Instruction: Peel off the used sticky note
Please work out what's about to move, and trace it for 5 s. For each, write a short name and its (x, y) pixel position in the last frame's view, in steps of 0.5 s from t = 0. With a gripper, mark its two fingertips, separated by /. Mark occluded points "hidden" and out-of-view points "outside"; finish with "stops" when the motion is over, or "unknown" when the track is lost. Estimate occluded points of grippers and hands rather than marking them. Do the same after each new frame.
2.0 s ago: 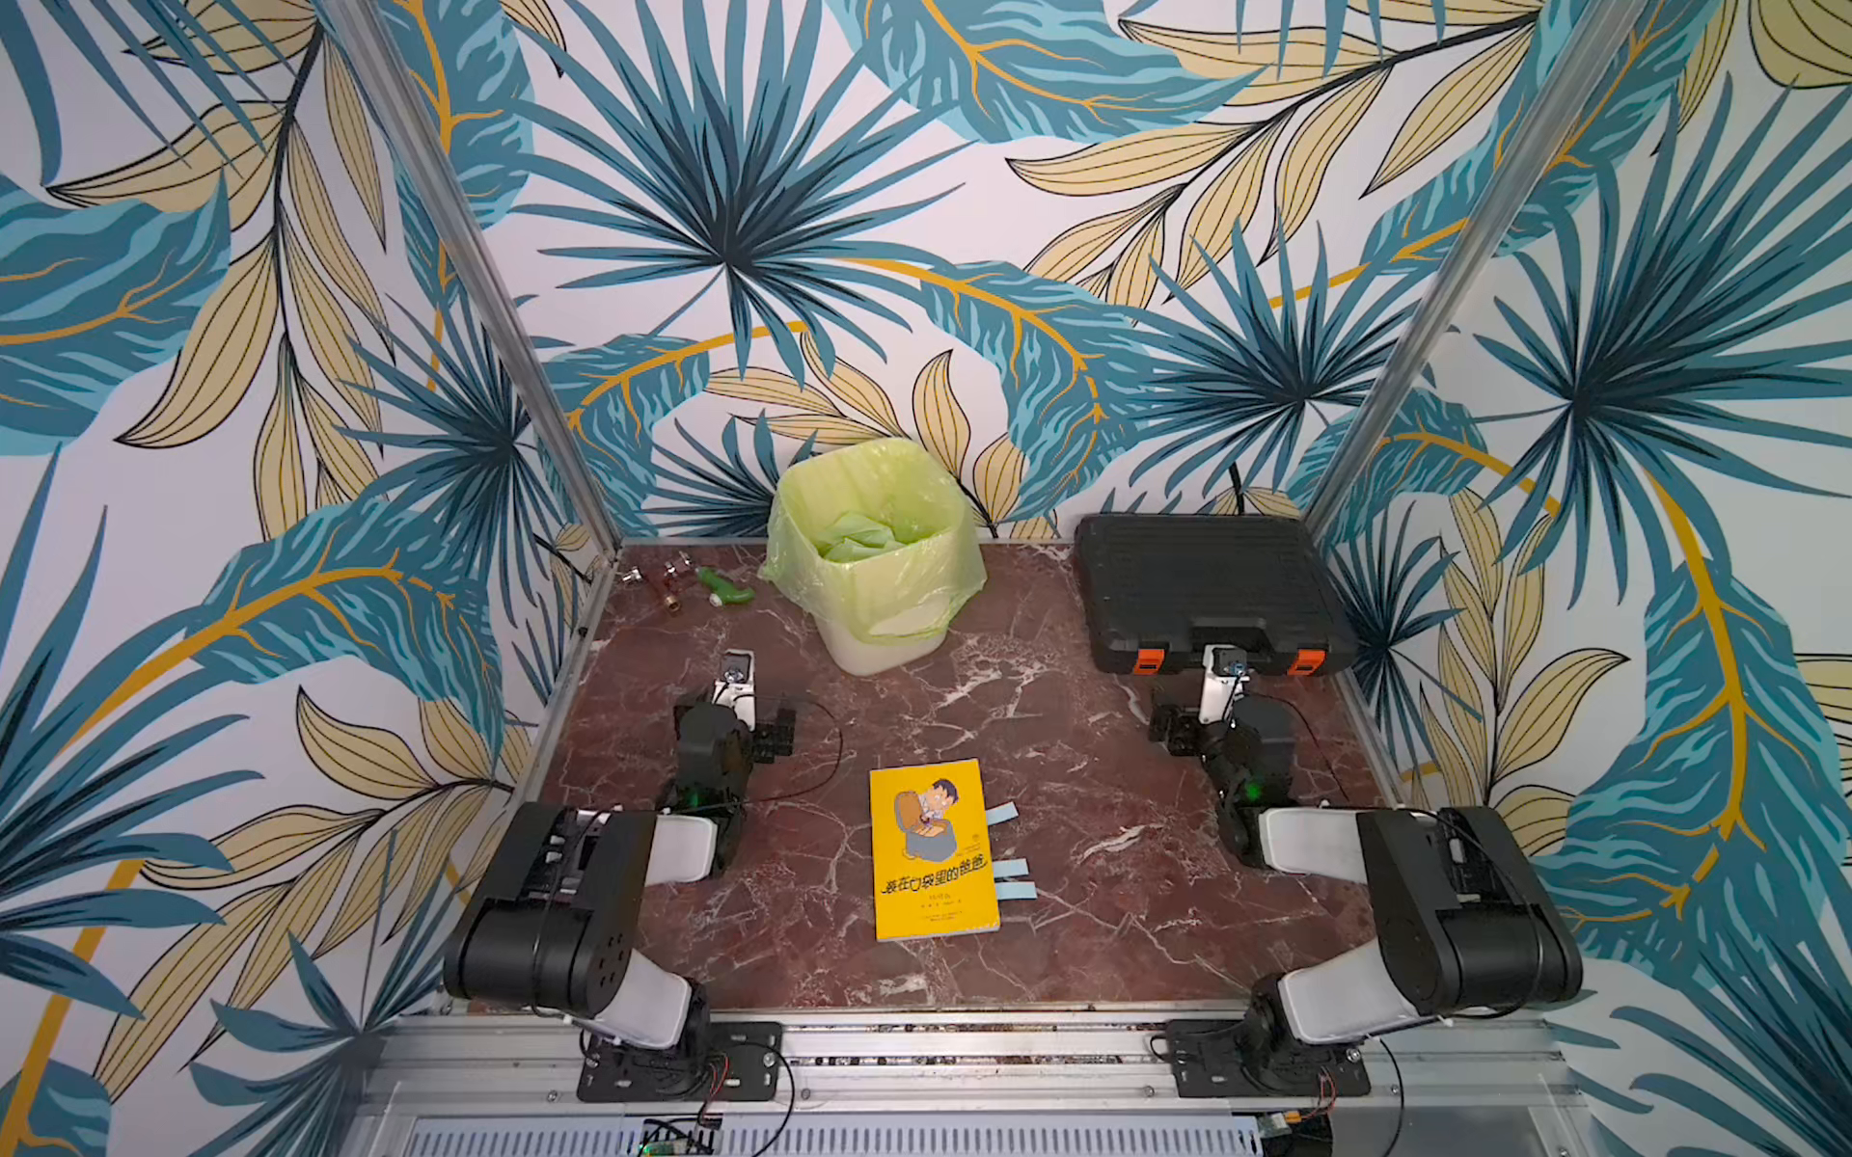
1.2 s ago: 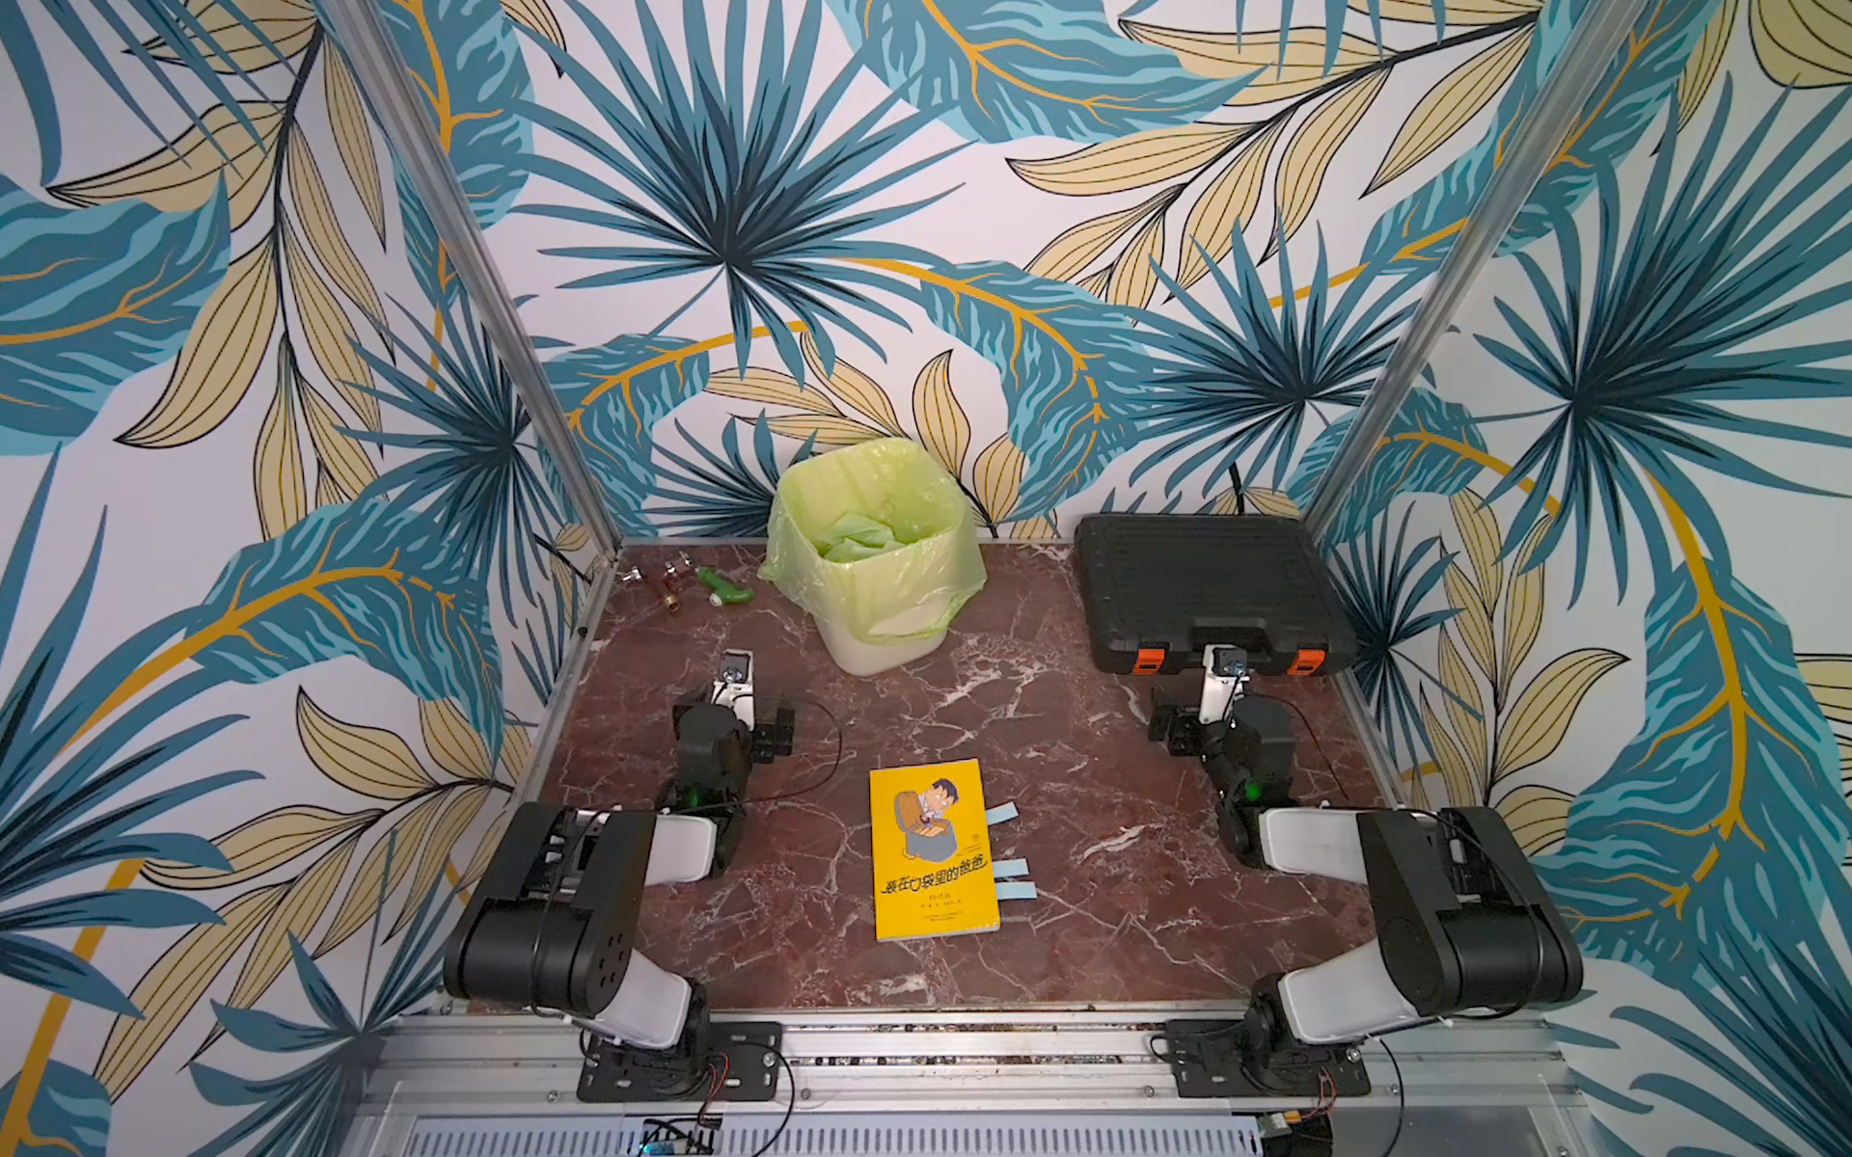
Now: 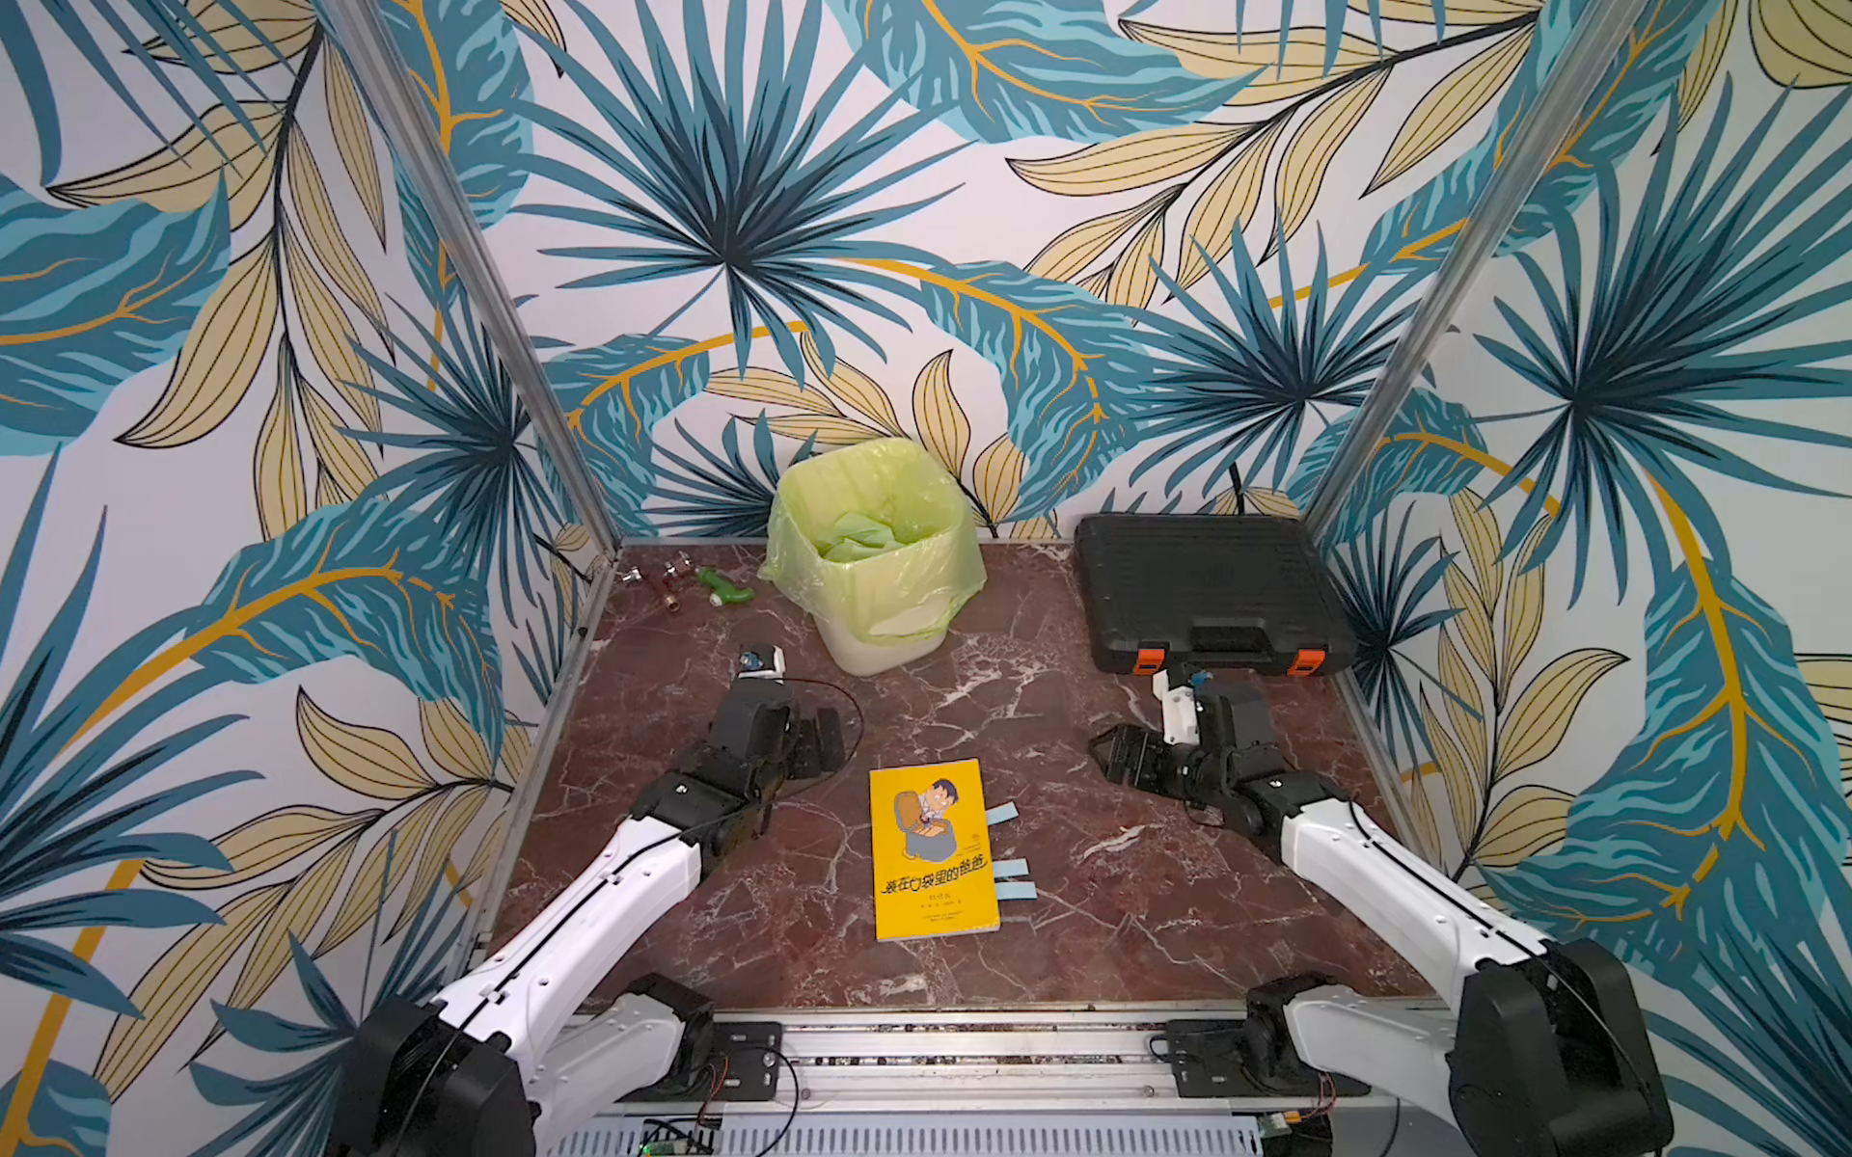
blue sticky note: (1001, 813) (1001, 813) (1001, 813) (1001, 813) (988, 796) (957, 783) (934, 721) (941, 583) (906, 489) hidden hidden
robot's left gripper: (761, 725)/(836, 718) (786, 749)/(857, 745) (795, 752)/(864, 747) (795, 754)/(864, 748) (798, 757)/(867, 750) (807, 766)/(873, 761) (809, 780)/(875, 776) (803, 784)/(870, 778) (796, 792)/(864, 786) (800, 797)/(867, 791) (826, 809)/(893, 805)
robot's right gripper: (1089, 746)/(1138, 759) (1024, 786)/(1055, 795) (1007, 793)/(1027, 801) (993, 798)/(1005, 803) (998, 793)/(998, 794) (951, 760)/(951, 760) (937, 746)/(937, 746) (967, 527)/(967, 527) (918, 473)/(919, 473) (927, 508)/(953, 507) (977, 671)/(1001, 672)

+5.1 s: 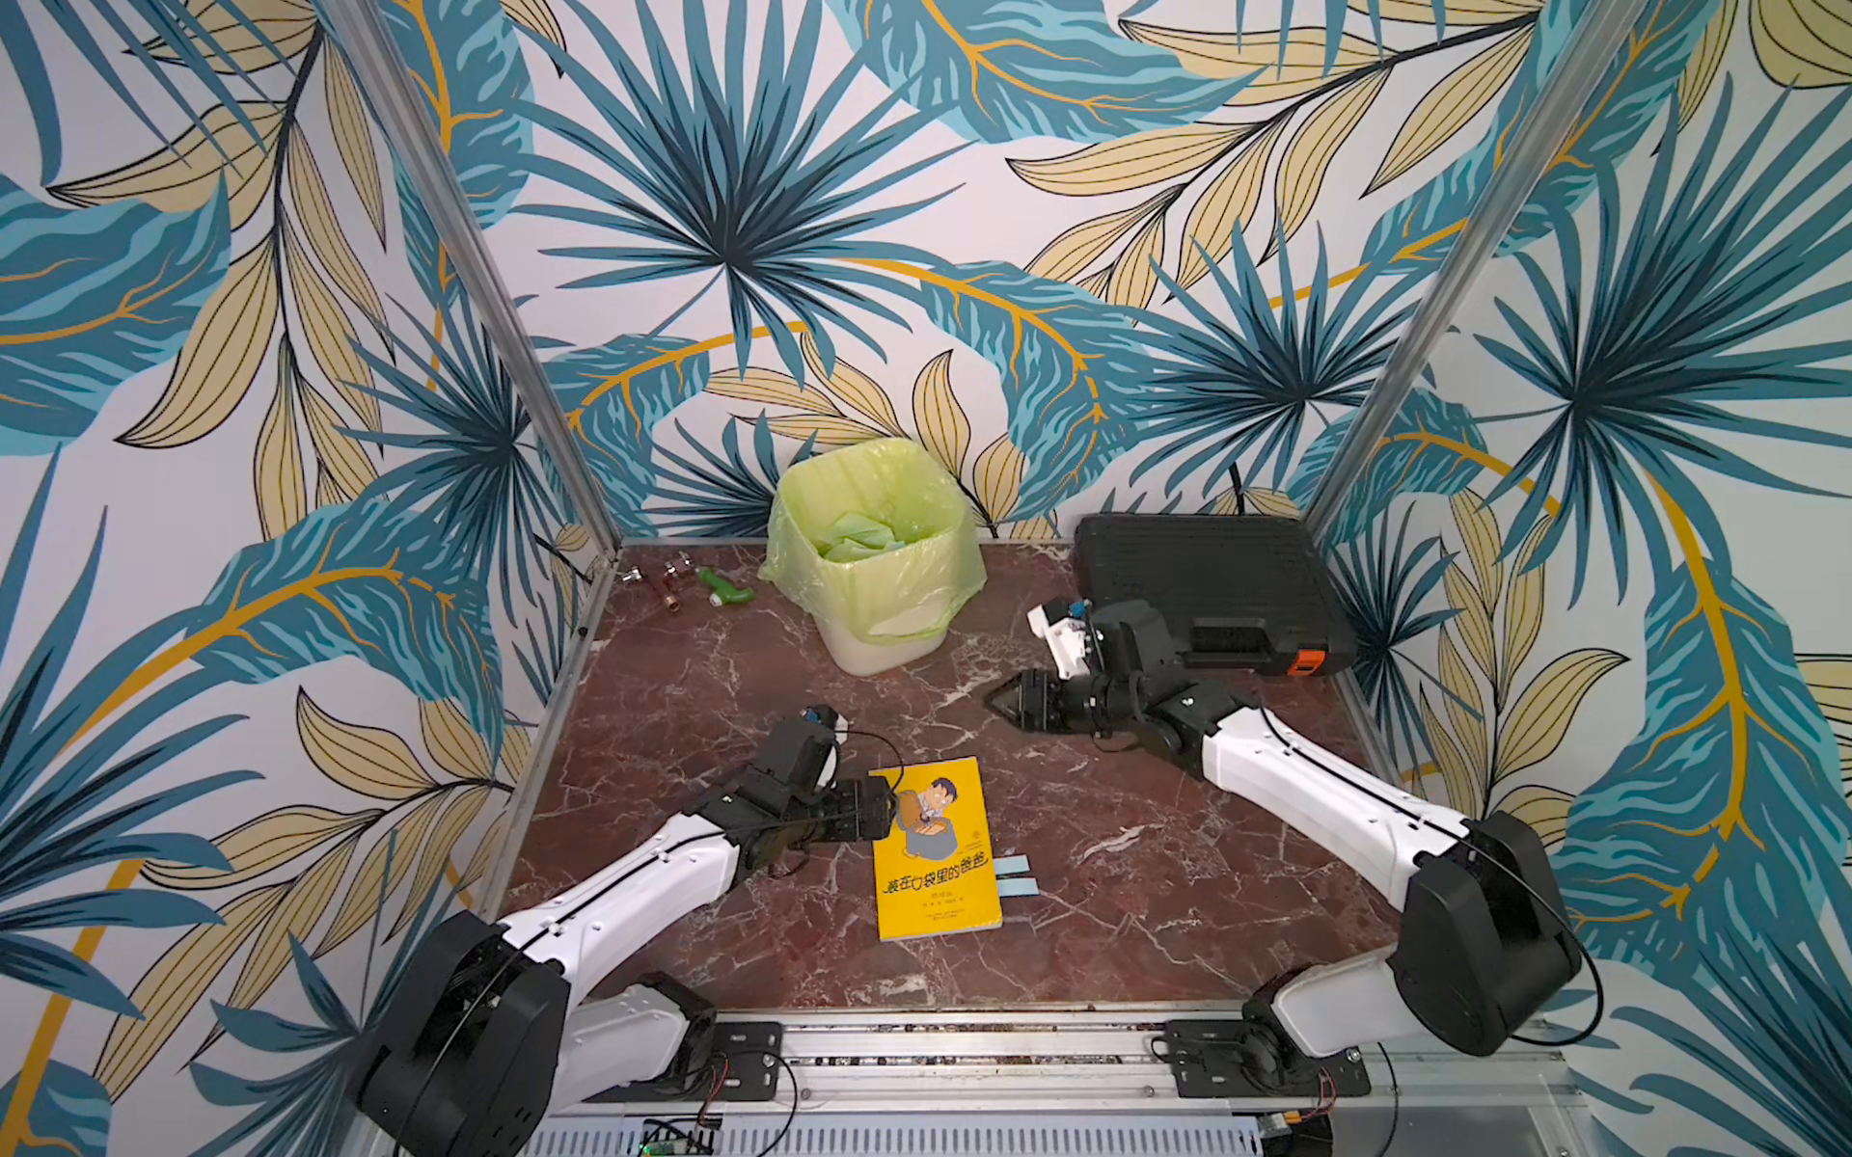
blue sticky note: (1010, 865) (1010, 865) (1010, 865) (1008, 863) (1005, 858) (998, 845) (978, 824) (955, 816) (955, 816) (957, 821) (964, 834)
robot's left gripper: (831, 808)/(897, 805) (839, 806)/(905, 804) (836, 809)/(904, 807) (834, 810)/(901, 808) (836, 808)/(904, 807) (852, 812)/(920, 819) (877, 837)/(945, 872) (897, 876)/(952, 925) (907, 866)/(944, 896) (924, 875)/(928, 878) (917, 874)/(921, 876)
robot's right gripper: (985, 702)/(1008, 703) (1018, 824)/(1043, 829) (1008, 842)/(1030, 849) (1001, 849)/(1018, 856) (1002, 850)/(1004, 850) (986, 837)/(986, 837) (961, 817)/(962, 818) (943, 812)/(943, 812) (941, 813)/(941, 813) (943, 817)/(943, 817) (958, 825)/(958, 825)

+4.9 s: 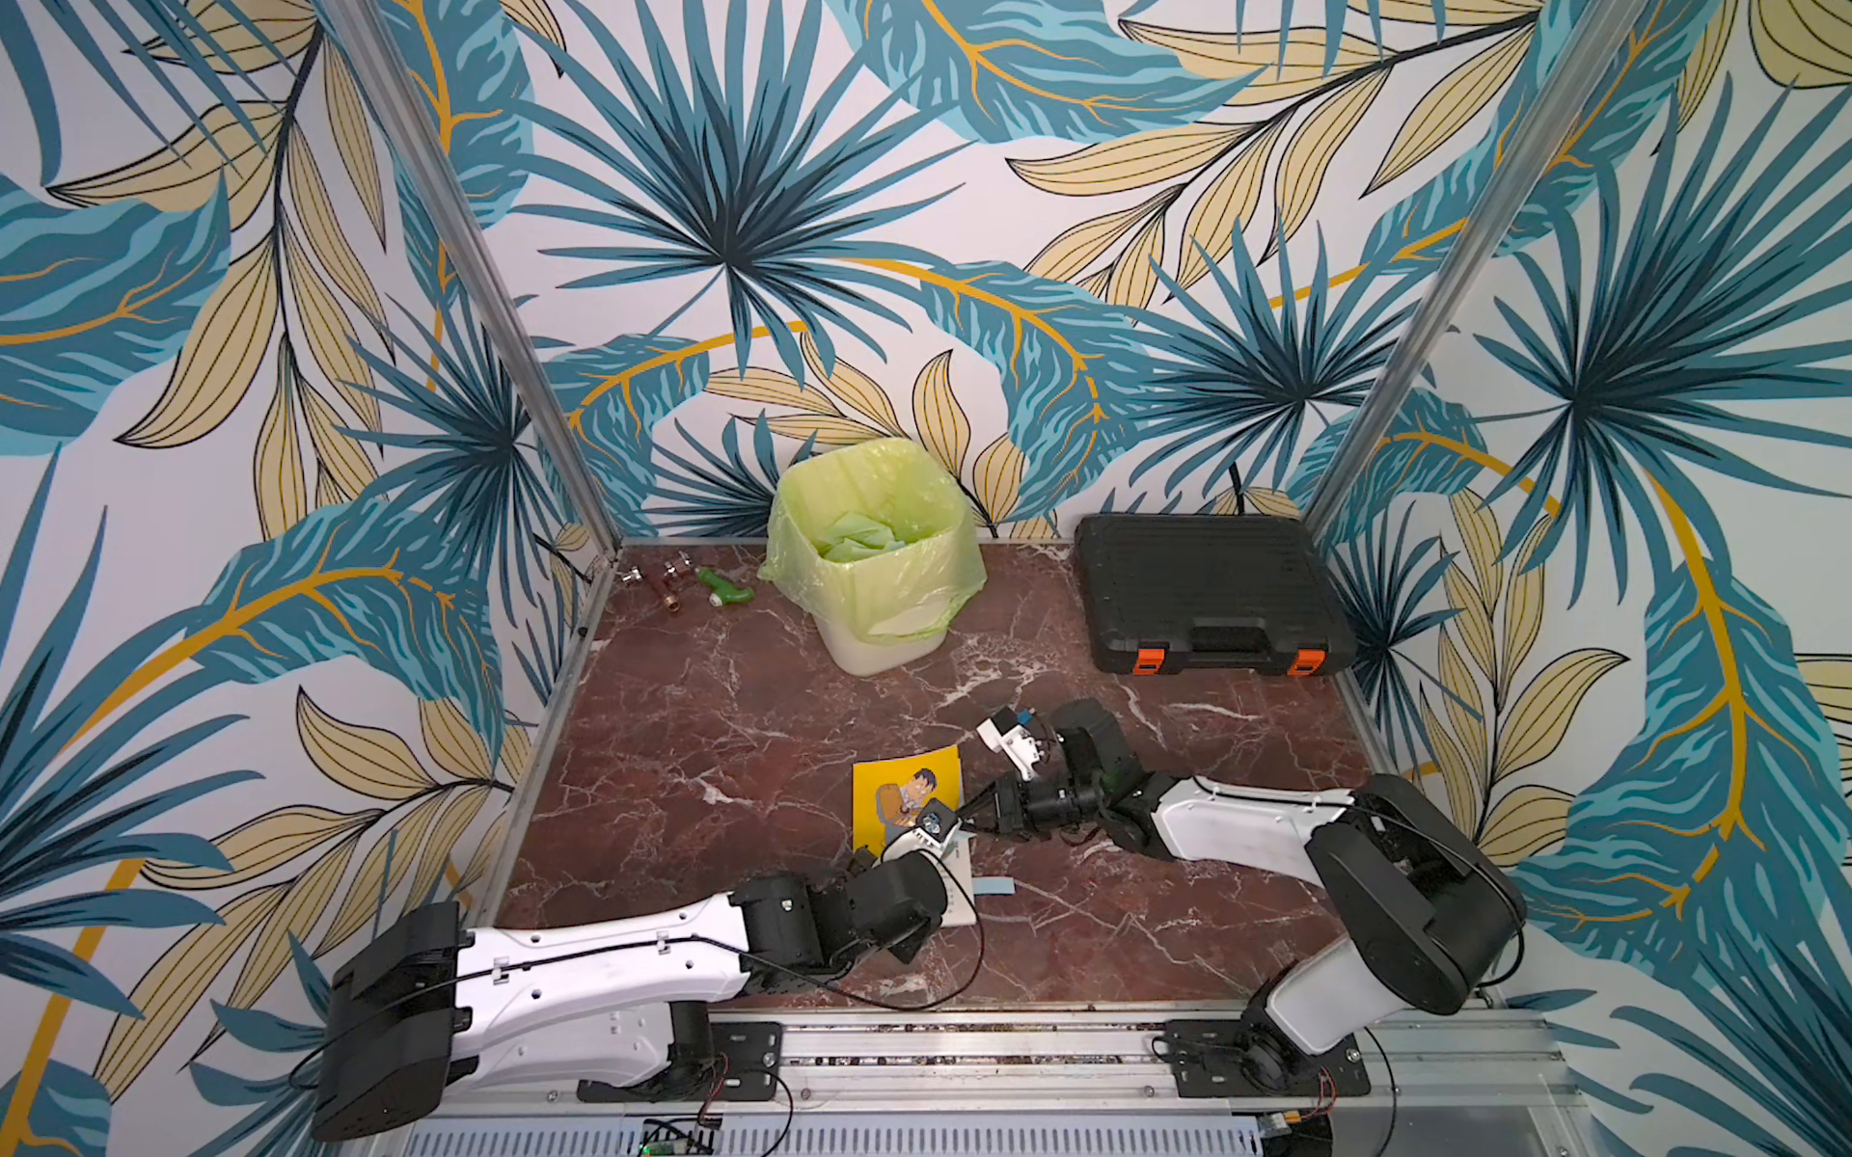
robot's left gripper: (920, 875)/(924, 878) (913, 871)/(916, 874) (914, 869)/(918, 872) (914, 869)/(918, 872) (913, 869)/(916, 872) (913, 869)/(916, 872) (913, 869)/(916, 872) (902, 856)/(934, 880) (885, 820)/(945, 854) (871, 827)/(920, 856) (863, 852)/(892, 869)
robot's right gripper: (952, 821)/(952, 822) (970, 835)/(971, 835) (962, 826)/(972, 830) (949, 819)/(963, 827) (946, 817)/(957, 823) (950, 829)/(961, 834) (940, 829)/(950, 835) (921, 821)/(941, 833) (901, 820)/(930, 834) stops

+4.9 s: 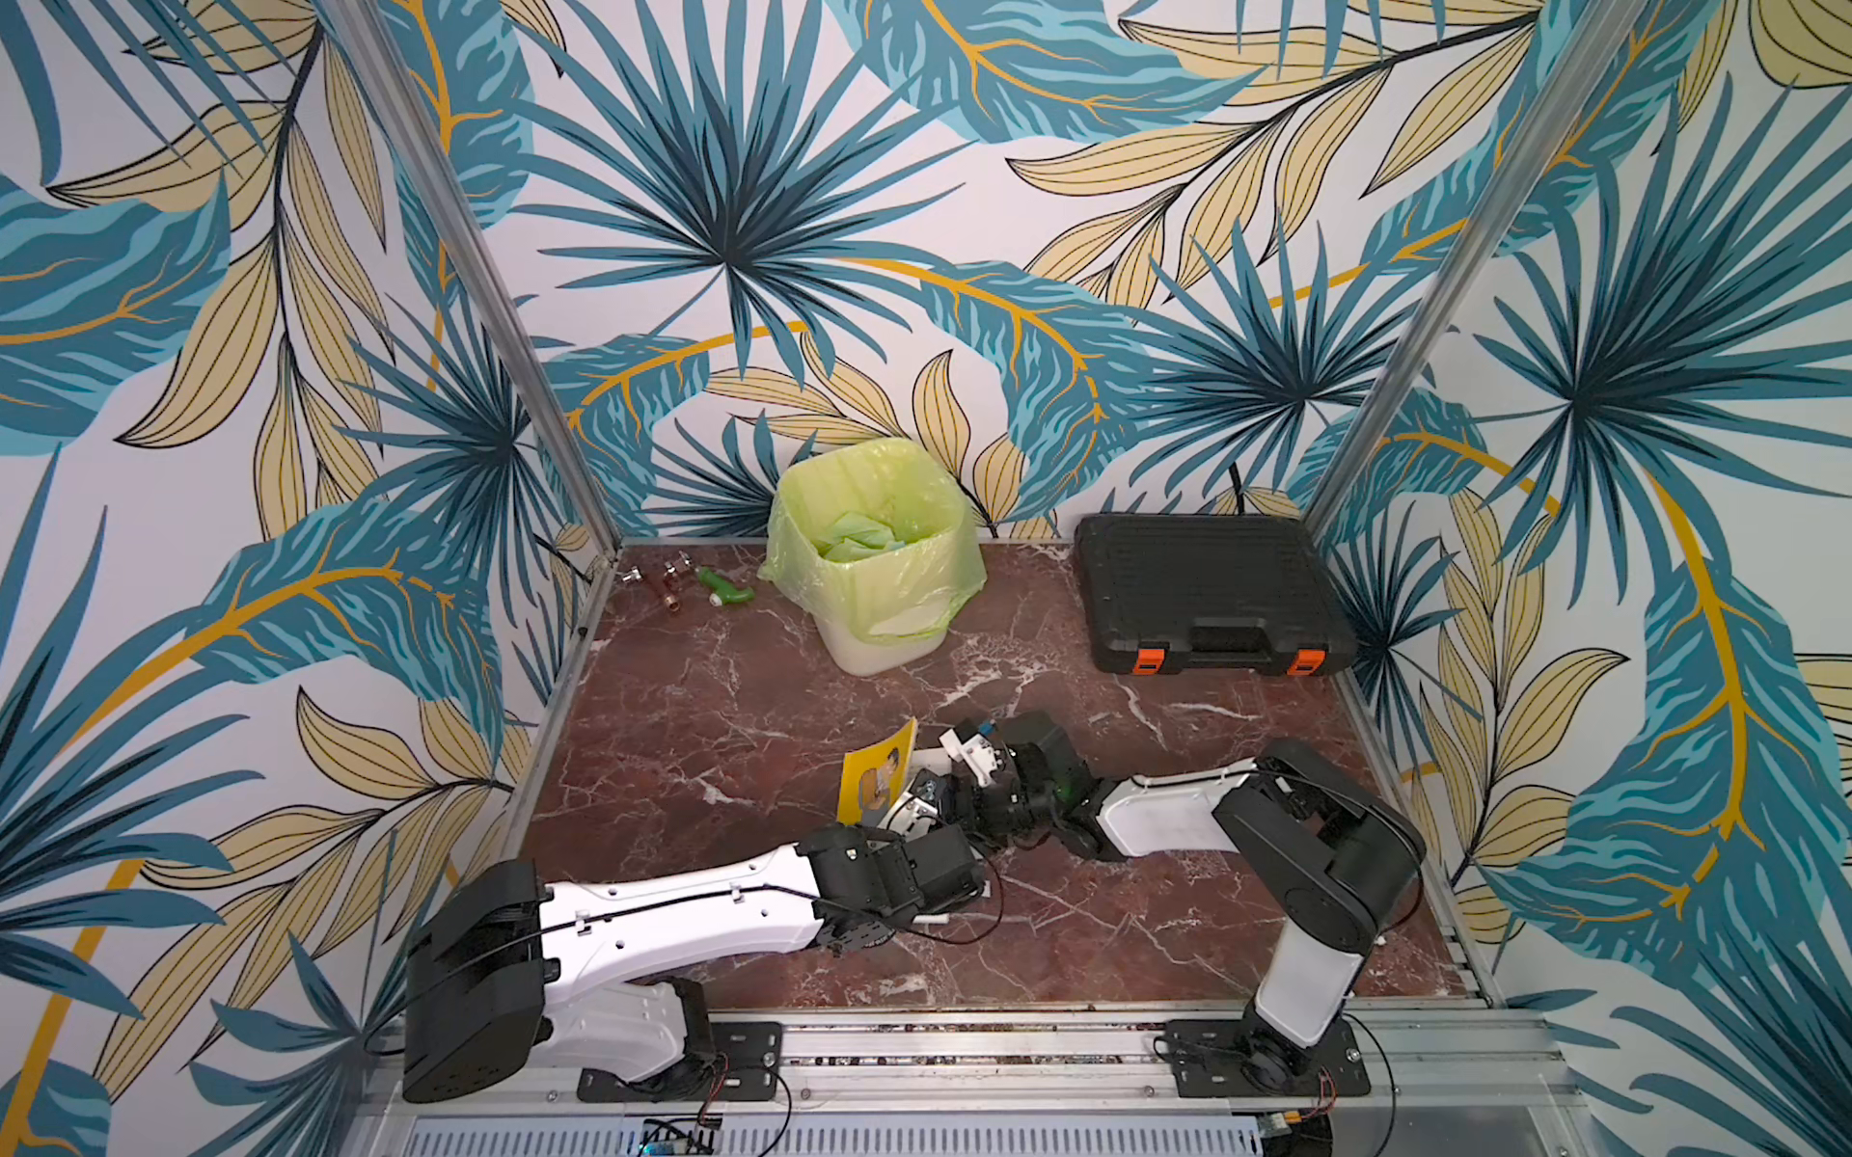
yellow paperback book: (900, 827) (887, 830) (865, 823) stops
green square sticky note: hidden (885, 879) (868, 864) (865, 862) (865, 862) (865, 859) (862, 856) (868, 842) (891, 798) (924, 586) (923, 515)
robot's left gripper: (864, 848)/(897, 867) (847, 865)/(852, 867) (824, 865)/(828, 865) stops
robot's right gripper: (897, 820)/(925, 833) (909, 824)/(941, 832) (917, 830)/(948, 824) (883, 864)/(908, 865) (874, 868)/(898, 870) (868, 861)/(878, 861) (862, 856)/(863, 856) (868, 838)/(868, 838) (899, 793)/(899, 794) (946, 584)/(947, 584) (921, 507)/(921, 507)

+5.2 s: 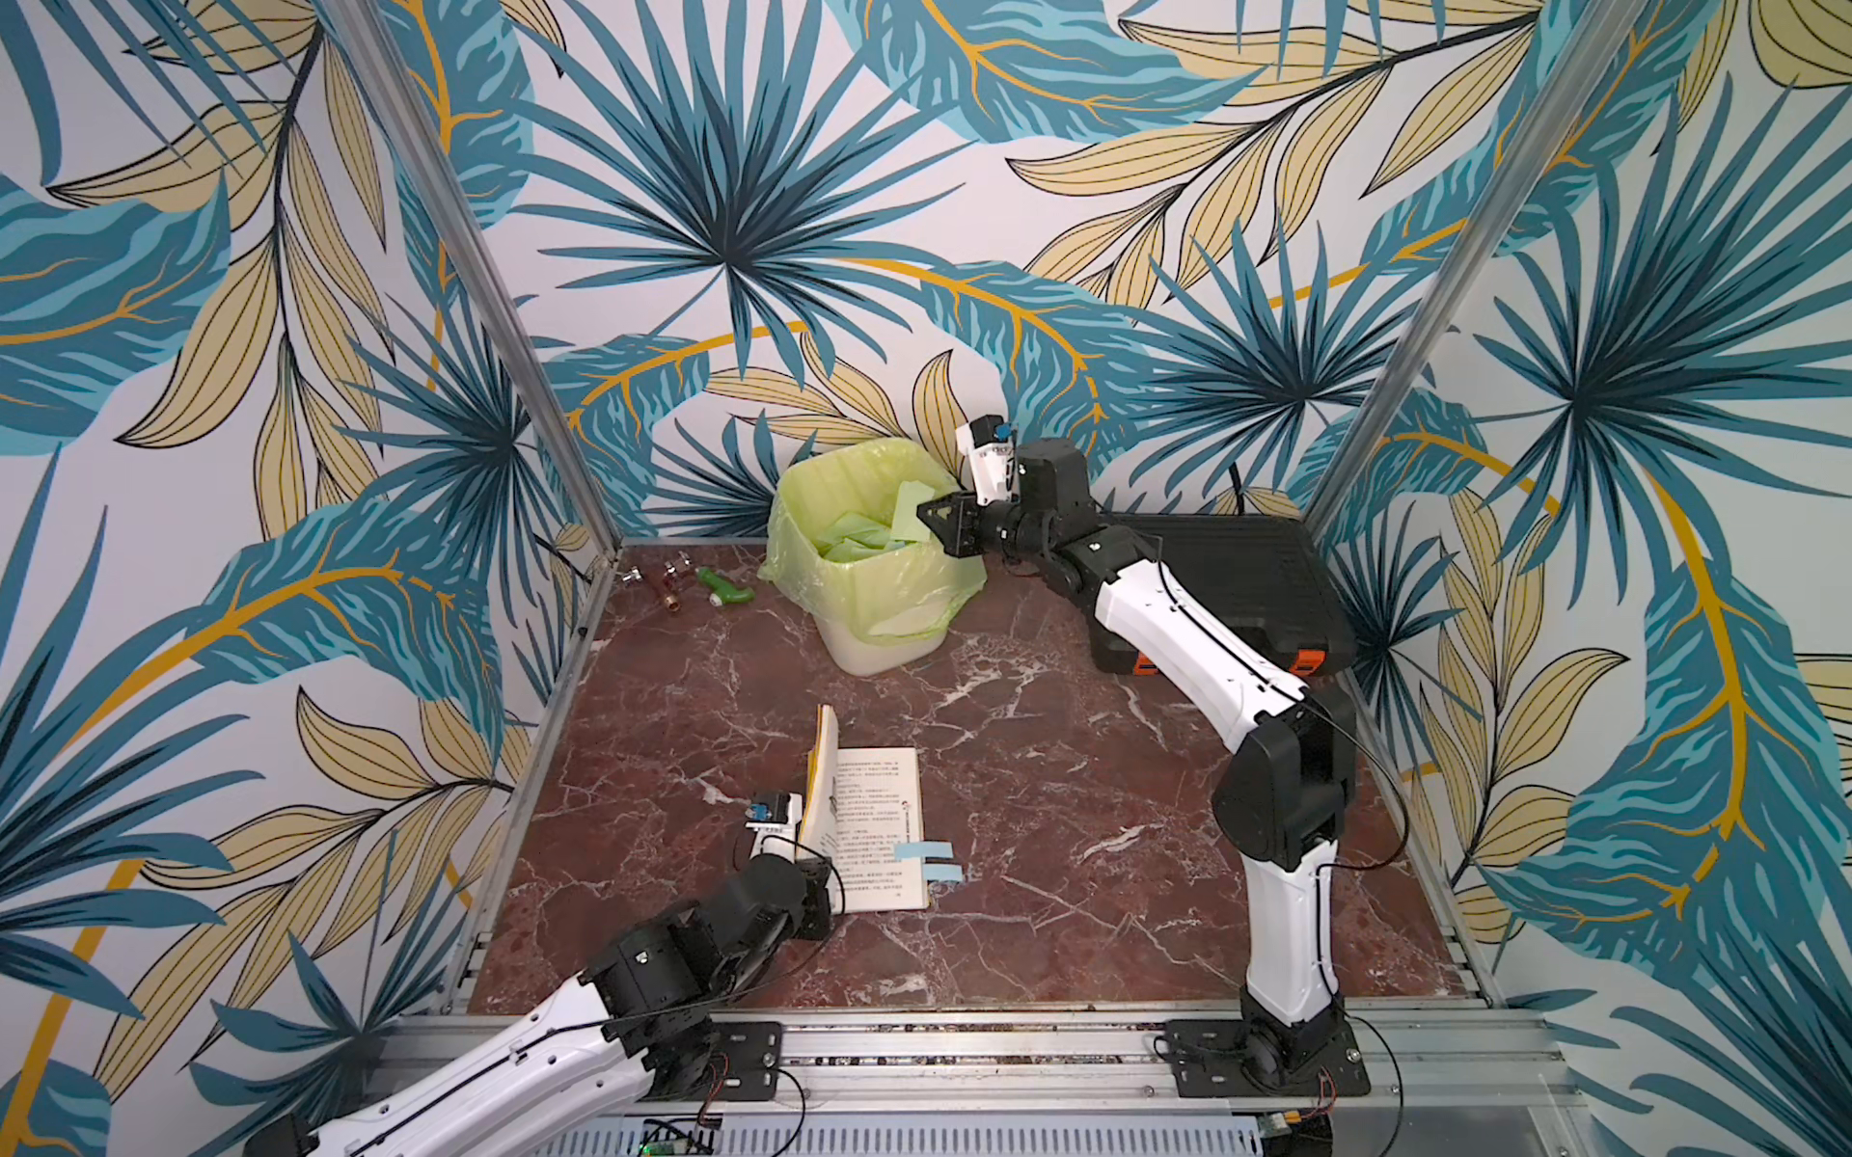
blue sticky note: (923, 848) (923, 848) (923, 850) (923, 850) (923, 850) (923, 850) (928, 826) (925, 670) (913, 495) (888, 518) hidden
robot's right gripper: (920, 508)/(928, 507) (938, 575)/(958, 570) (935, 741)/(951, 736) (921, 821)/(939, 815) (910, 844)/(926, 838) (924, 854)/(929, 852) (929, 837)/(929, 837) (930, 662)/(930, 662) (907, 497)/(908, 497) (893, 499)/(908, 493) (920, 581)/(939, 572)

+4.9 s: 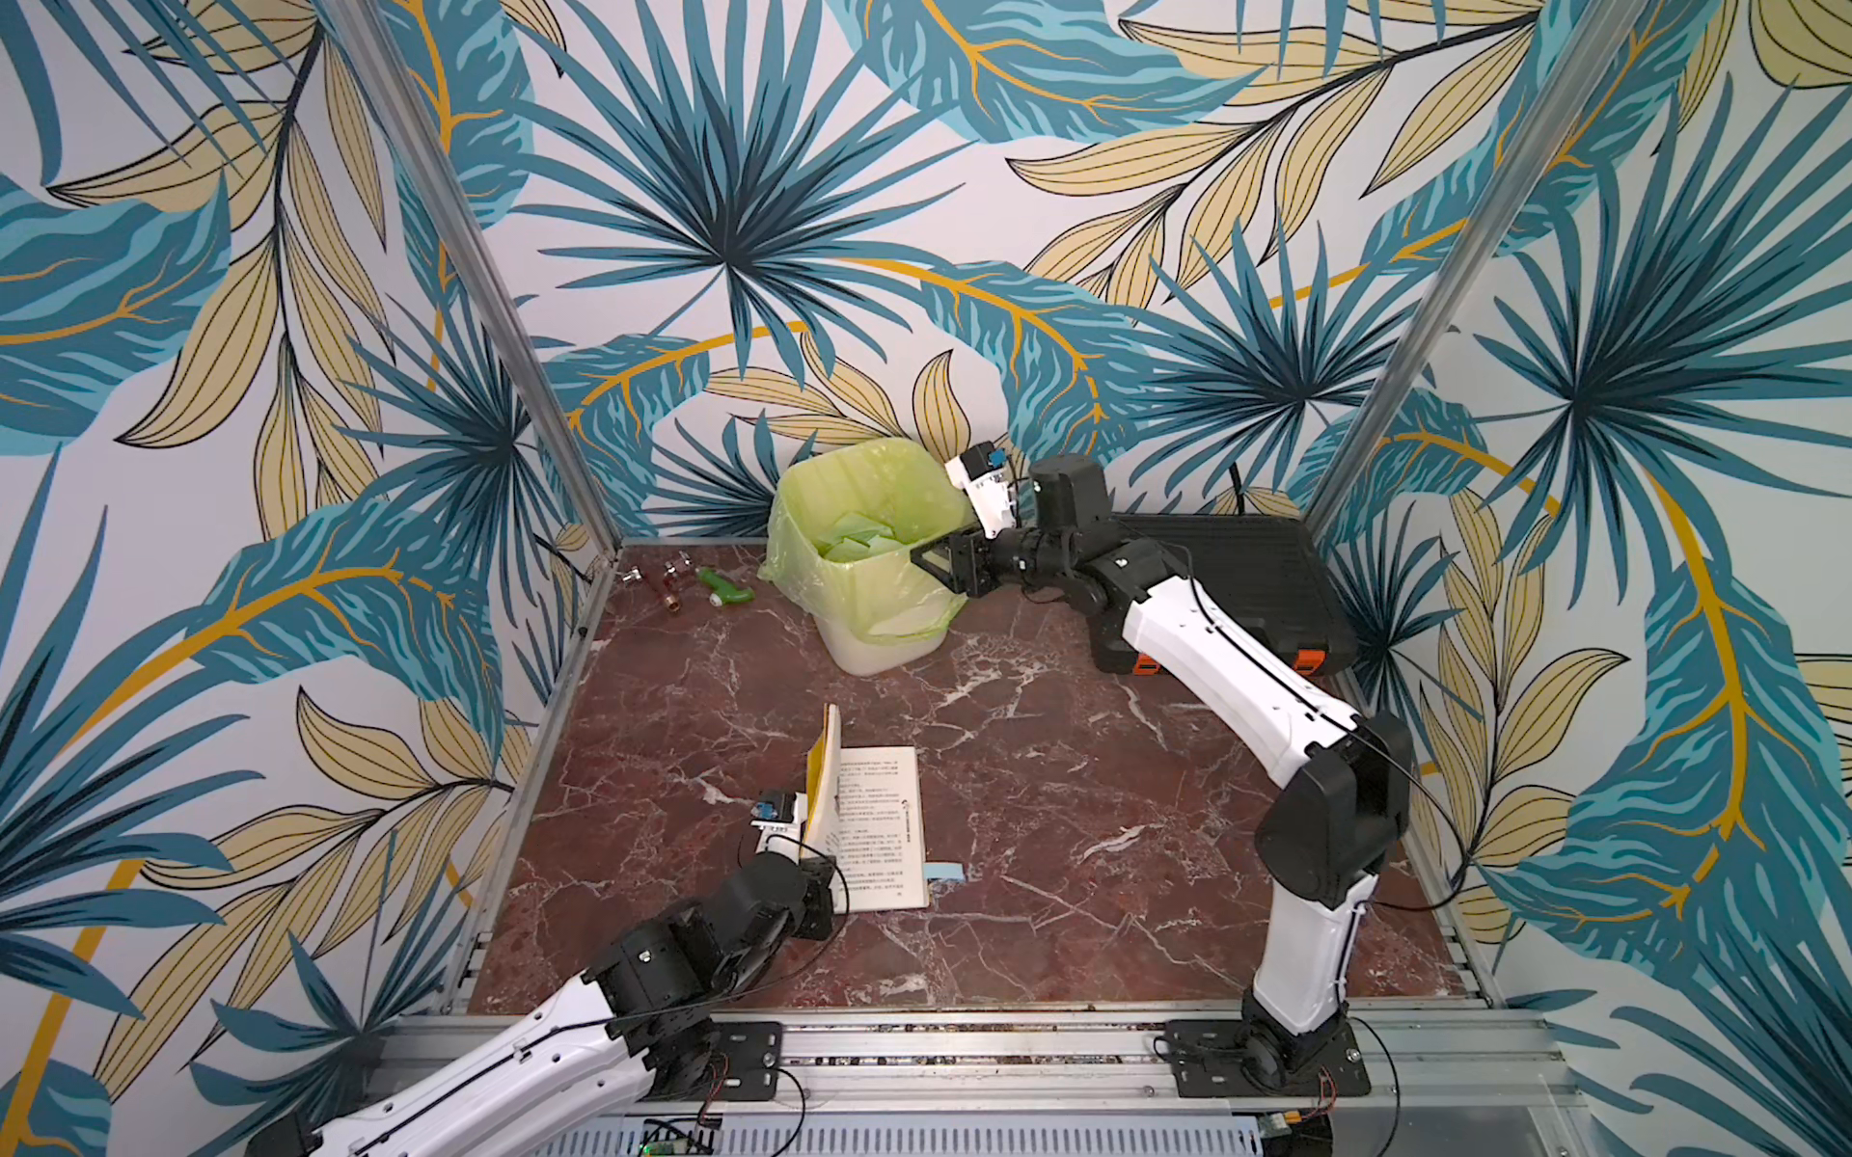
yellow paperback book: (865, 821) (830, 819) (885, 813) (917, 806) (871, 775) (871, 772) (888, 781) (903, 793) (908, 795) (934, 816) (943, 826)
blue sticky note: (943, 871) (920, 836) (975, 862) (1014, 855) (972, 769) (958, 758) (964, 781) (984, 802) (981, 809) hidden hidden
robot's left gripper: (827, 862)/(832, 863) (795, 862)/(799, 861) (840, 859)/(844, 860) (882, 849)/(886, 850) (841, 833)/(844, 833) (844, 836)/(847, 835) (856, 846)/(858, 846) (863, 854)/(866, 855) (864, 855)/(867, 856) (848, 870)/(889, 874) (846, 801)/(893, 810)
robot's right gripper: (913, 555)/(932, 546) (925, 711)/(942, 703) (938, 752)/(959, 748) (1010, 757)/(1038, 757) (1008, 777)/(1036, 783) (984, 769)/(1009, 779) (955, 724)/(973, 735) (945, 745)/(956, 752) (945, 758)/(947, 759) (986, 773)/(990, 773) (995, 787)/(999, 788)

